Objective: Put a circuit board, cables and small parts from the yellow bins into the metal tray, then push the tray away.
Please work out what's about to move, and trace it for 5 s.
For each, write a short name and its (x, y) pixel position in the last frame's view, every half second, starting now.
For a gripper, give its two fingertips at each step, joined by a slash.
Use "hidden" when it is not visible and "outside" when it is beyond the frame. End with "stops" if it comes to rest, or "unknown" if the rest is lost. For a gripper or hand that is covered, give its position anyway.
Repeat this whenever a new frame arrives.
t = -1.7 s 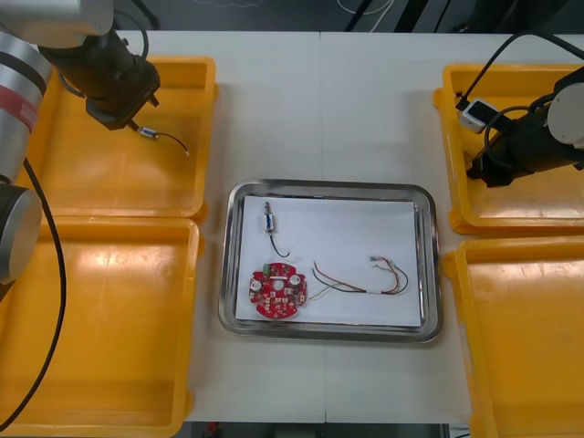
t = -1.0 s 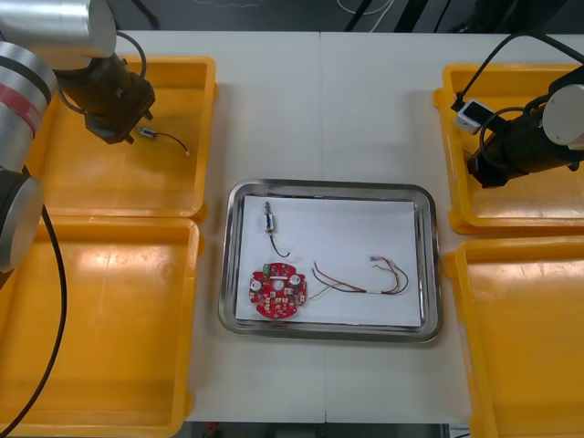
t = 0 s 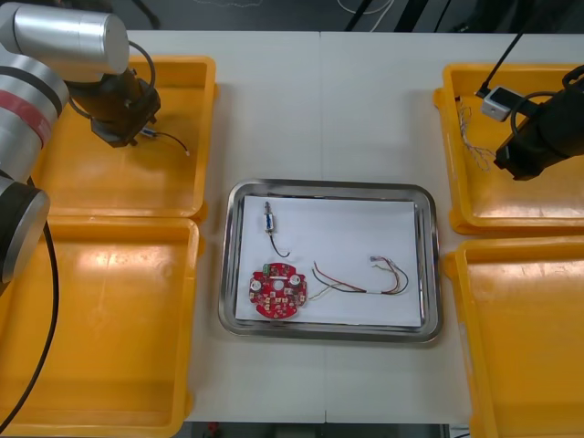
small blue and silver part with longer black lead: (156, 136) (156, 137) (156, 139) (151, 125) (134, 112) (139, 102) (147, 100) (176, 106) (189, 112) (191, 116) (190, 118)
white twisted wire bundle: (472, 137) (499, 142) (521, 146) (528, 150) (527, 159) stops
robot's left gripper: (154, 124)/(137, 144) (149, 132)/(141, 142) (152, 132)/(147, 138) (150, 117)/(144, 123) (131, 104)/(122, 108) (143, 91)/(134, 95) (149, 86)/(140, 90) (183, 93)/(173, 95) (197, 98)/(187, 100) (199, 104)/(189, 106) (198, 106)/(188, 108)
robot's right gripper: (496, 165)/(497, 165) (551, 158)/(551, 158) (567, 163)/(567, 163) (579, 172)/(579, 172) (568, 182)/outside (580, 174)/outside (570, 158)/outside (521, 167)/(542, 153) (520, 169)/(542, 156) (513, 171)/(535, 158) (505, 168)/(526, 157)

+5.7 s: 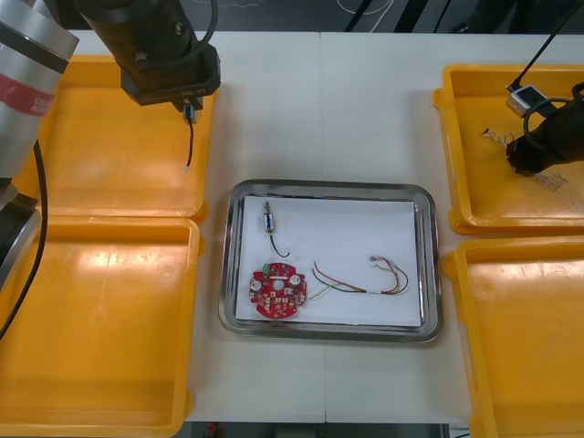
white twisted wire bundle: (526, 161) (531, 159) (536, 155) (533, 146) (484, 156) (435, 193) (403, 217) (394, 218) (385, 219) (378, 220) (375, 219)
robot's right gripper: (510, 163)/(513, 162) (513, 160)/(513, 160) (535, 156)/(535, 156) (537, 149)/(537, 148) (487, 158)/(487, 157) (431, 196)/(431, 195) (403, 216)/(403, 216) (385, 217)/(386, 217) (378, 220)/(378, 220) (371, 235)/(374, 208) (373, 236)/(376, 208)

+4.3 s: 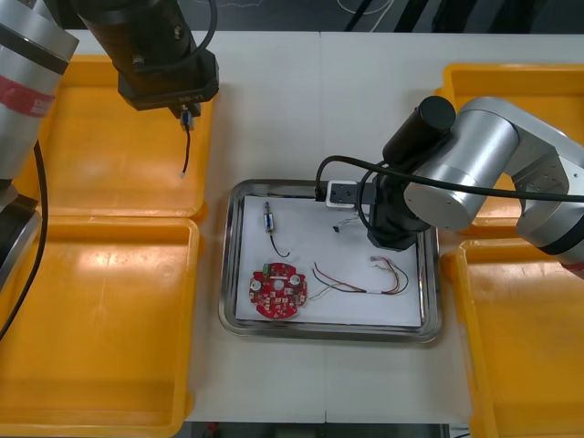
small blue and silver part with longer black lead: (186, 127) (186, 127) (186, 127) (203, 141) (231, 164) (259, 187) (278, 208) (294, 229) (301, 236) stops
robot's left gripper: (195, 115)/(185, 117) (195, 115)/(185, 116) (195, 115)/(185, 116) (195, 115)/(185, 117) (223, 135)/(213, 137) (267, 169)/(257, 170) (302, 203)/(293, 204) (305, 217)/(296, 218) (313, 218)/(285, 220) (312, 218)/(283, 220) (278, 190)/(247, 196)
robot's right gripper: (375, 225)/(376, 217) (371, 236)/(374, 208) (380, 242)/(381, 214) (413, 237)/(414, 207) (425, 195)/(430, 162) (524, 164)/(539, 133) outside outside outside outside outside

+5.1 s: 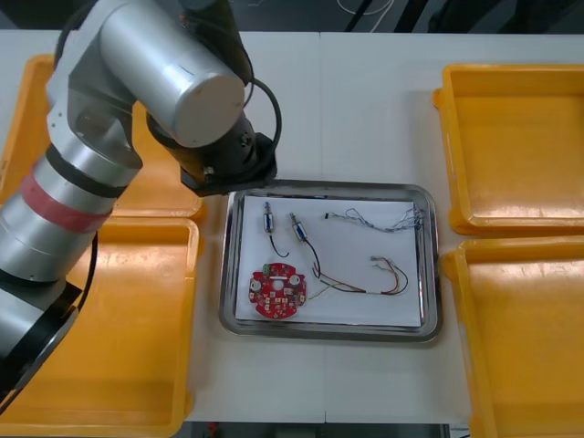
robot's left gripper: (262, 186)/(230, 192) (217, 168)/(184, 171) (146, 201)/(113, 205) (90, 226)/(55, 230) (69, 233)/(34, 237) stops
robot's right gripper: outside (580, 251)/outside (487, 272)/(505, 242) (411, 295)/(418, 259) (362, 319)/(365, 284) (333, 342)/(333, 308) (341, 353)/(337, 320) (336, 354)/(334, 322) (322, 355)/(321, 323) (323, 341)/(322, 331) (323, 338)/(323, 328)

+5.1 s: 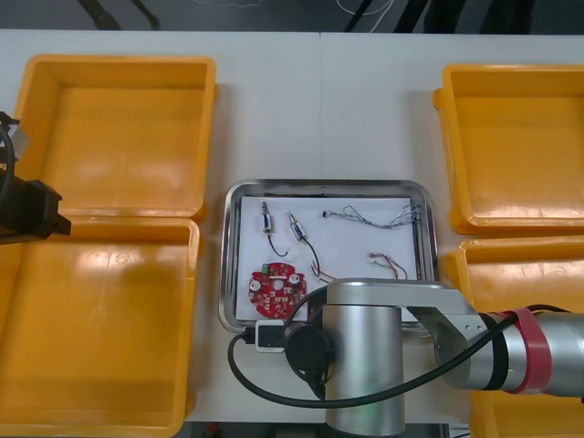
small blue and silver part with longer black lead: (300, 236) (300, 215) (306, 195) (289, 175) (299, 148) (309, 120) (309, 106) (310, 96) (313, 91) stops
white twisted wire bundle: (375, 216) (372, 193) (377, 179) (358, 156) (368, 132) (379, 108) (376, 92) (375, 80) stops
metal tray lined with white paper: (328, 258) (329, 233) (331, 214) (317, 191) (328, 164) (340, 138) (338, 121) (338, 109) stops
red circuit board: (277, 290) (279, 267) (282, 245) (270, 224) (281, 196) (292, 168) (292, 152) (294, 140) (295, 133) stops
small blue and silver part with hooked black lead: (269, 228) (269, 208) (276, 188) (259, 170) (271, 144) (284, 118) (283, 103) (282, 93) (285, 87) stops
red, black and yellow cable: (363, 277) (363, 252) (365, 235) hidden hidden (368, 158) (367, 141) (367, 128) stops
robot's right gripper: (323, 336)/(323, 326) (326, 310)/(326, 301) (326, 289)/(326, 281) (315, 265)/(314, 256) (323, 230)/(323, 222) (334, 205)/(334, 197) (333, 185)/(333, 178) (338, 170)/(337, 163) (337, 166)/(337, 158) (333, 168)/(333, 160) (337, 175)/(337, 149)

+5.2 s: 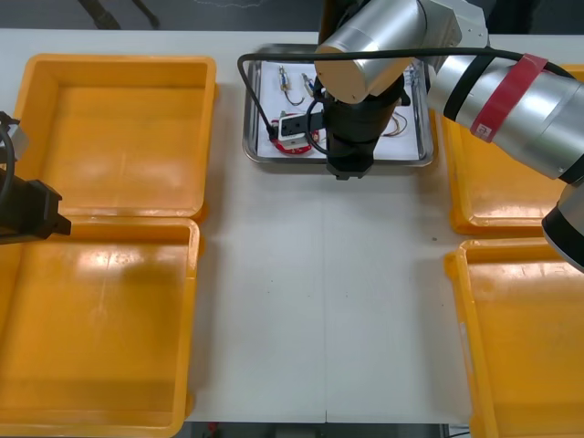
robot's right gripper: (340, 177)/(339, 152) (351, 194)/(354, 166) (402, 198)/(418, 170) (480, 200)/(507, 181) (573, 218)/outside outside outside outside stops

